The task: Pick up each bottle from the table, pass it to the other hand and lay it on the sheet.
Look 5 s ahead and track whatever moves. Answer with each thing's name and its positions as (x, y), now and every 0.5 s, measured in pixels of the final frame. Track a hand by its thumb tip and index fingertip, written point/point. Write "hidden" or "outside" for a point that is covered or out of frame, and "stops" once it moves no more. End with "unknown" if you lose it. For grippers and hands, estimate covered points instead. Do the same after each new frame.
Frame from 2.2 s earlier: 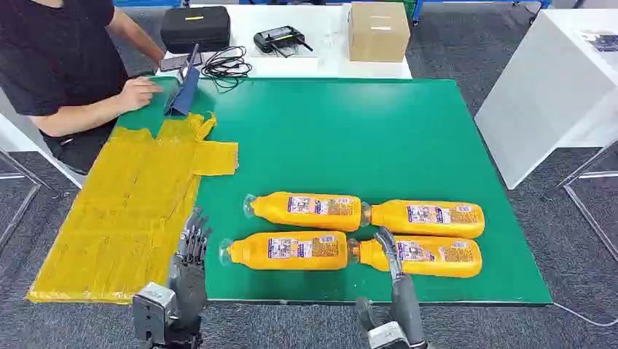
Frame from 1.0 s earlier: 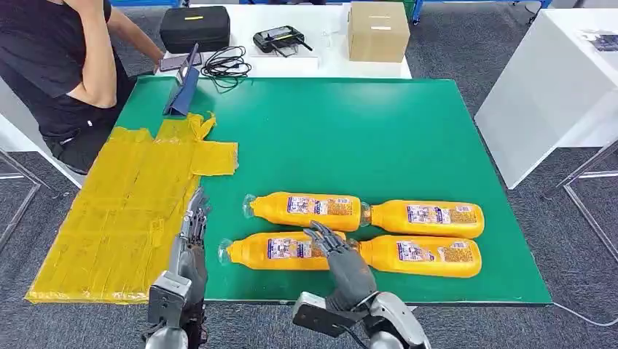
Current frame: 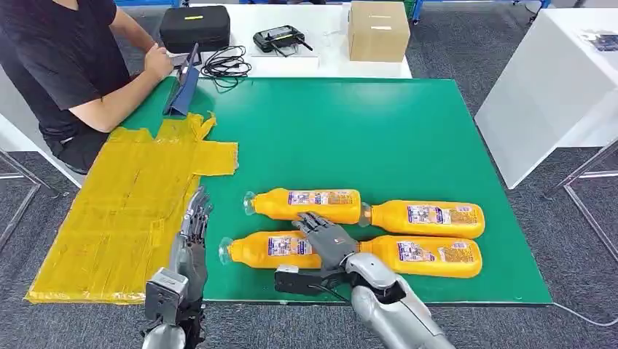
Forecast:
orange detergent bottle: (287, 251) (283, 249) (281, 249) (281, 249) (286, 237) (298, 209) (296, 212) (264, 231) (239, 243) (223, 249) (222, 251)
left robot hand: (181, 237)/(201, 188) (187, 237)/(207, 188) (190, 236)/(210, 187) (189, 235)/(210, 186) (185, 234)/(187, 190) (173, 230)/(129, 200) (201, 240)/(157, 193) (222, 265)/(188, 211) (236, 270)/(205, 210) (244, 264)/(210, 202) (247, 265)/(214, 208)
right robot hand: (301, 275)/(294, 222) (299, 271)/(289, 227) (297, 269)/(287, 230) (297, 269)/(287, 230) (296, 266)/(297, 224) (291, 259)/(322, 206) (290, 263)/(320, 210) (271, 282)/(288, 225) (254, 293)/(262, 235) (240, 300)/(244, 240) (238, 305)/(239, 237)

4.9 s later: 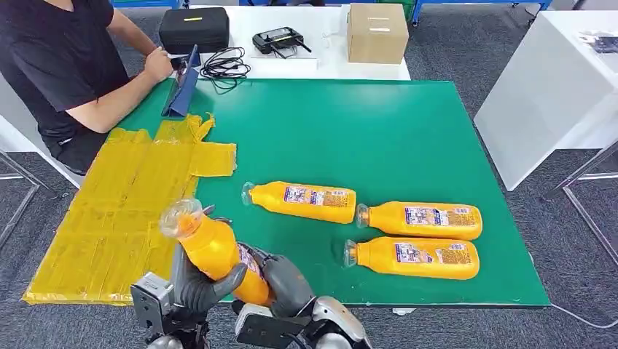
orange detergent bottle: (218, 253) (211, 234) (176, 219) (169, 225) (170, 217) (171, 210) (171, 210) (173, 208) (103, 201) (62, 171) (143, 70)
orange detergent bottle: (301, 201) (301, 201) (301, 201) (301, 201) (301, 201) (301, 201) (301, 201) (321, 211) (331, 181) (331, 156) (274, 162)
orange detergent bottle: (422, 220) (422, 220) (422, 220) (422, 220) (422, 220) (422, 220) (422, 220) (439, 222) (446, 222) (451, 222) (451, 222)
left robot hand: (242, 266)/(211, 207) (239, 247)/(208, 194) (209, 228)/(197, 179) (197, 229)/(205, 187) (189, 215)/(213, 179) (181, 201)/(220, 171) (165, 190)/(219, 162) (179, 167)/(235, 145) (173, 180)/(225, 153) (168, 192)/(216, 159) (170, 208)/(207, 155)
right robot hand: (237, 305)/(238, 243) (269, 278)/(277, 207) (324, 226)/(337, 171) (338, 205)/(345, 162) (323, 199)/(332, 159) (307, 193)/(319, 155) (299, 204)/(304, 169) (333, 228)/(343, 200) (335, 214)/(356, 182) (330, 203)/(359, 168) (288, 215)/(310, 169)
human hand: (161, 49)/(182, 56) (164, 50)/(178, 61) (166, 50)/(180, 61) (164, 50)/(177, 60) (162, 48)/(174, 57) (159, 47)/(171, 55) (143, 151)/(148, 163) (182, 192)/(174, 209) (111, 182)/(100, 205) (63, 147)/(55, 173) (121, 37)/(134, 57)

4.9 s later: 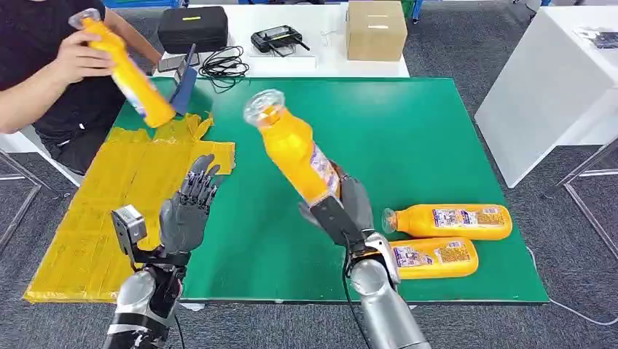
orange detergent bottle: (126, 70) (214, 68) (220, 55) (222, 49) stops
orange detergent bottle: (296, 151) (183, 205) (175, 223) (169, 234) (185, 236) (207, 232) (169, 238) (174, 235) (189, 230) (189, 229) (141, 226)
left robot hand: (166, 201)/(209, 155) (183, 234)/(201, 152) (186, 247)/(204, 172) (186, 257)/(195, 196) (201, 260)/(200, 205) (219, 256)/(211, 202) (192, 256)/(183, 211) (193, 254)/(192, 205) (212, 242)/(213, 182) (182, 210)/(198, 156) (168, 197)/(198, 150)
right robot hand: (301, 206)/(330, 164) (235, 248)/(230, 191) (227, 264)/(219, 205) (223, 272)/(214, 213) (233, 284)/(229, 214) (266, 304)/(270, 215) (337, 327)/(333, 246) (392, 324)/(383, 249) (432, 315)/(421, 244) (449, 314)/(438, 246) (459, 286)/(455, 230)
human hand: (99, 38)/(112, 58) (210, 37)/(221, 53) (219, 26)/(229, 41) (208, 11)/(219, 19) (116, 4)/(124, 0) (53, 8)/(46, 0) (51, 13)/(46, 1) (49, 12)/(45, 1) (104, 18)/(113, 23) (215, 169)/(217, 192) (177, 201)/(171, 228)

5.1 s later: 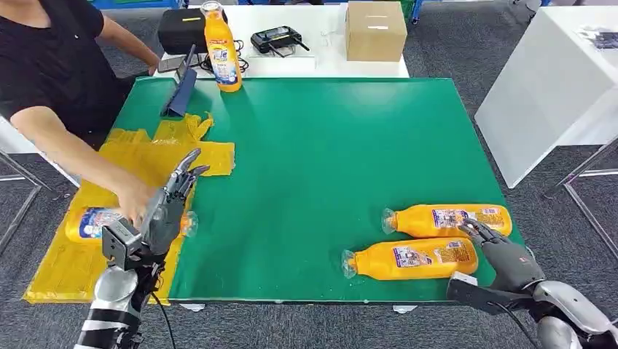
orange detergent bottle: (128, 225) (64, 194) (57, 173) (95, 111) (217, 73) (219, 71) (222, 68) stops
orange detergent bottle: (414, 259) (414, 259) (412, 257) (410, 255) (409, 254) (356, 228) (299, 225) (267, 245) (264, 250) (267, 244) (267, 237)
orange detergent bottle: (451, 222) (443, 218) (420, 209) stops
left robot hand: (166, 196)/(199, 149) (166, 191)/(201, 146) (167, 189)/(203, 145) (168, 186)/(203, 142) (168, 171)/(205, 127) (176, 197)/(210, 139) (200, 226)/(219, 149) (239, 247)/(232, 155) (255, 256)/(239, 158) (260, 264)/(246, 165) (263, 270)/(252, 179)
right robot hand: (461, 280)/(459, 226) (439, 278)/(438, 224) (407, 278)/(400, 225) (392, 279)/(380, 228) (391, 276)/(380, 234) (344, 253)/(354, 205) (294, 254)/(309, 197) (266, 277)/(272, 216) (262, 282)/(266, 223) (264, 278)/(269, 214) (265, 273)/(271, 203)
human hand: (162, 200)/(154, 227) (108, 185)/(92, 204) (71, 155)/(57, 176) (66, 71)/(80, 89) (210, 43)/(224, 54) (215, 42)/(228, 54) (221, 41)/(233, 53) (220, 40)/(232, 51) (158, 17)/(170, 22) (87, 4)/(90, 2) (48, 7)/(40, 0)

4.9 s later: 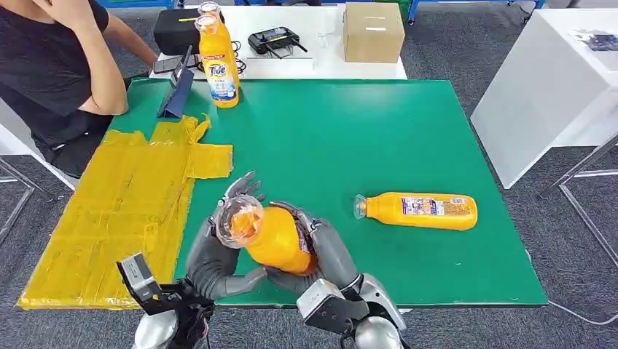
orange detergent bottle: (270, 236) (255, 240) (250, 249) (248, 255) (250, 258) (252, 258) (246, 249) (234, 237) (227, 234) (220, 231) (218, 230)
left robot hand: (265, 272)/(253, 174) (257, 263)/(246, 201) (258, 259)/(257, 207) (261, 259)/(265, 209) (266, 263)/(269, 211) (268, 265)/(271, 210) (269, 251)/(250, 193) (238, 221)/(200, 174) (238, 220)/(198, 176) (237, 220)/(197, 177) (242, 225)/(205, 180)
right robot hand: (267, 272)/(273, 202) (254, 276)/(262, 207) (246, 283)/(258, 222) (241, 289)/(257, 233) (241, 293)/(258, 232) (238, 297)/(259, 216) (268, 292)/(263, 226) (292, 299)/(283, 225) (301, 302)/(291, 225) (311, 306)/(299, 226) (317, 308)/(303, 227)

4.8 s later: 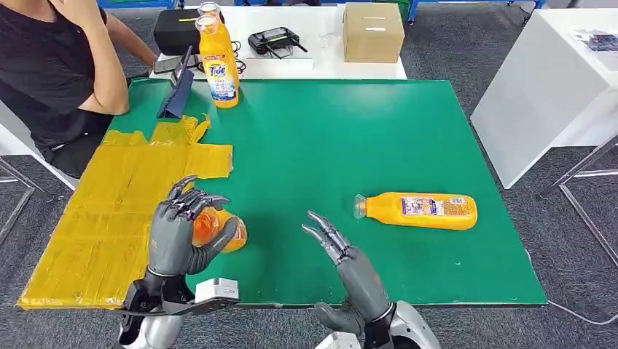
orange detergent bottle: (215, 229) (223, 231) (242, 238) (233, 241) (210, 221) (174, 226) (166, 220) (181, 211) (191, 212) (179, 210) (136, 197)
left robot hand: (237, 220)/(196, 177) (251, 232)/(219, 184) (261, 265)/(248, 185) (255, 249)/(234, 212) (233, 246)/(212, 195) (222, 238)/(212, 198) (218, 233)/(219, 200) (227, 231)/(229, 194) (209, 221)/(216, 175) (149, 205)/(177, 154) (165, 207)/(198, 153)
right robot hand: (317, 308)/(303, 227) (317, 308)/(303, 227) (314, 304)/(297, 225) (311, 302)/(295, 224) (308, 306)/(293, 227) (306, 301)/(284, 223) (299, 299)/(274, 223) (296, 303)/(273, 228) (326, 297)/(313, 221) (386, 275)/(389, 199) (418, 266)/(427, 198)
human hand: (56, 4)/(48, 0) (56, 4)/(48, 0) (56, 4)/(48, 0) (56, 4)/(48, 0) (56, 4)/(48, 0) (55, 4)/(48, 0) (59, 7)/(59, 0) (87, 13)/(95, 13) (157, 75)/(165, 89) (219, 187)/(216, 204) (172, 188)/(162, 208)

